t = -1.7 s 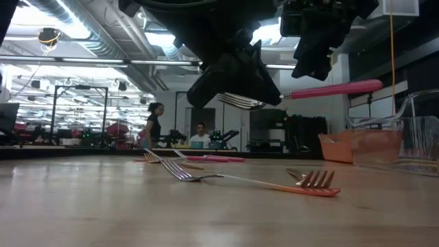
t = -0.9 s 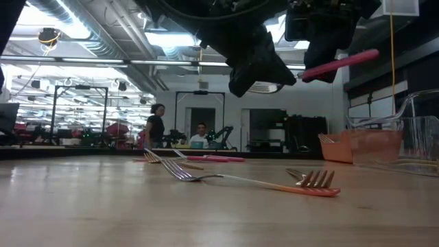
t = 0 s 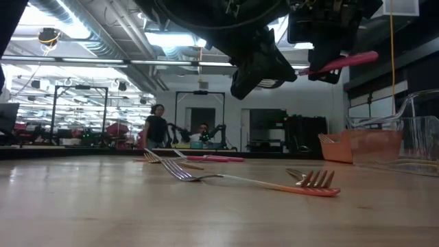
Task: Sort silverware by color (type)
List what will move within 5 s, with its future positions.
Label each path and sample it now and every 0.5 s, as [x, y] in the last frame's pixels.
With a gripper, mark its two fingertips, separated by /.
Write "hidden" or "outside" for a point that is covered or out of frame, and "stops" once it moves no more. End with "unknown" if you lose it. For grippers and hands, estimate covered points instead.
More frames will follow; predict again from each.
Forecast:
pink-handled fork: [312, 70] [312, 71] [311, 68] [310, 70] [313, 67] [342, 43] [396, 12] [429, 10] hidden hidden hidden
robot's left gripper: [293, 74]/[294, 76] [293, 74]/[293, 76] [293, 68]/[293, 70] [289, 66]/[290, 68] [290, 60]/[292, 66] [290, 42]/[293, 48] [284, 48]/[288, 54] [285, 48]/[289, 54] [284, 50]/[288, 55] [281, 55]/[286, 60] [286, 55]/[290, 60]
robot's right gripper: [310, 74]/[310, 79] [311, 76]/[311, 77] [309, 75]/[309, 76] [306, 74]/[306, 74] [308, 75]/[308, 76] [332, 54]/[332, 55] [390, 17]/[390, 18] outside outside outside outside

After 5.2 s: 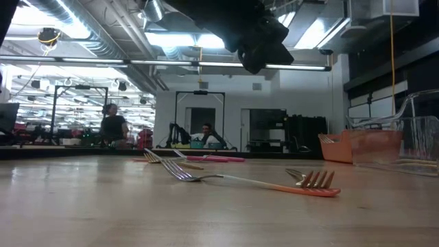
robot's left gripper: [285, 55]/[290, 60] [285, 55]/[290, 60] [285, 55]/[290, 60] [285, 55]/[290, 60] [285, 55]/[290, 60] [286, 55]/[290, 59] [293, 50]/[297, 53] [286, 21]/[290, 22] outside outside [164, 32]/[164, 30]

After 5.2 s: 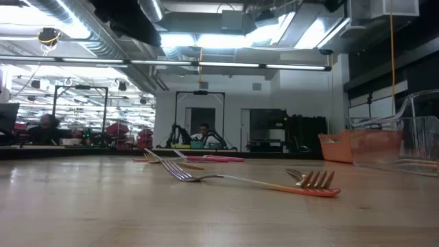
gold fork: [307, 178] [307, 178] [307, 178] [307, 178] [305, 178] [298, 177] [293, 177] [289, 172] [283, 146] [277, 83] [292, 30]
robot's right gripper: outside [288, 38]/[276, 45] [288, 120]/[274, 121] [296, 159]/[281, 158] [302, 180]/[286, 177] [298, 184]/[283, 181] [290, 183]/[289, 183] [291, 183]/[291, 183] [284, 156]/[284, 156] [271, 83]/[271, 83] [282, 21]/[282, 21]

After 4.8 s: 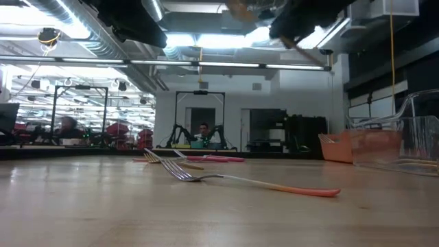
gold fork: [278, 36] [314, 22] [367, 40] [398, 67] [414, 117] [418, 137] [420, 141] [416, 152] [413, 158] [412, 160] [412, 162]
robot's right gripper: [272, 35]/[272, 35] [305, 22]/[305, 22] [349, 44]/[349, 44] [387, 72]/[387, 72] [405, 105]/[405, 105] [403, 132]/[403, 132] [399, 135]/[399, 135] [409, 148]/[409, 148] [413, 156]/[413, 156] stops

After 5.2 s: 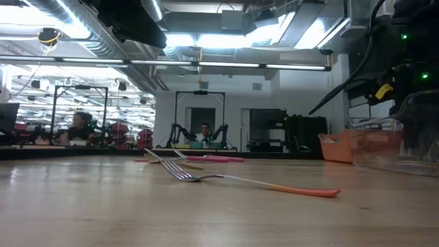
robot's right gripper: [413, 157]/[415, 155] [421, 156]/[422, 154] [417, 120]/[419, 118] [379, 73]/[380, 74] [311, 28]/[311, 33] [251, 6]/[252, 10] [216, 52]/[218, 54] [198, 98]/[204, 102] [204, 131]/[209, 132] [219, 144]/[223, 144] [232, 156]/[235, 155]

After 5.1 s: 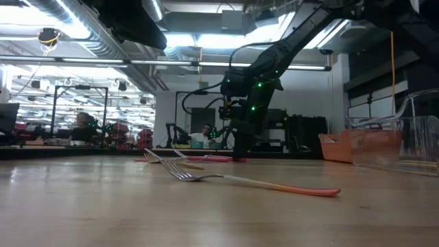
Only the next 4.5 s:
pink-handled fork: [212, 157] [217, 157] [223, 157] [238, 158] [253, 160] [281, 163] [288, 167] [290, 168] stops
robot's left gripper: [166, 47]/[166, 44] [166, 47]/[166, 44] [166, 47]/[166, 44] [166, 47]/[166, 43] [164, 45]/[164, 42] [158, 36]/[156, 32] stops
robot's right gripper: [233, 159]/[236, 158] [237, 162]/[238, 162] [251, 167]/[252, 166] [264, 164]/[264, 163] [287, 166]/[288, 165] [322, 168]/[321, 166] [343, 174]/[341, 172] [350, 175]/[347, 174] [353, 176]/[348, 173] [360, 168]/[348, 163]

